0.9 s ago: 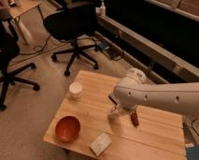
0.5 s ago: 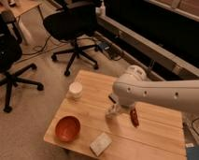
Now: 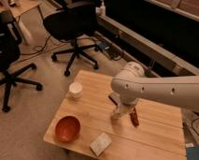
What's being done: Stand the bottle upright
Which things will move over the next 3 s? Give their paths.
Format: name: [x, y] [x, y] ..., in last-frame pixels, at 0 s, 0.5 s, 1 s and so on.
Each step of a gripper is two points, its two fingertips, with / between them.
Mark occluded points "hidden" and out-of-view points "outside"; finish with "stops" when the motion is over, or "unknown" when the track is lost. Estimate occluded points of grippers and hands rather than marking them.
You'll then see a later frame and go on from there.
robot's right gripper: [129, 111]/[131, 102] [129, 112]/[132, 101] [127, 119]/[133, 98] [129, 118]/[134, 97] [132, 117]/[136, 97] [132, 117]/[137, 97] [136, 115]/[142, 95]

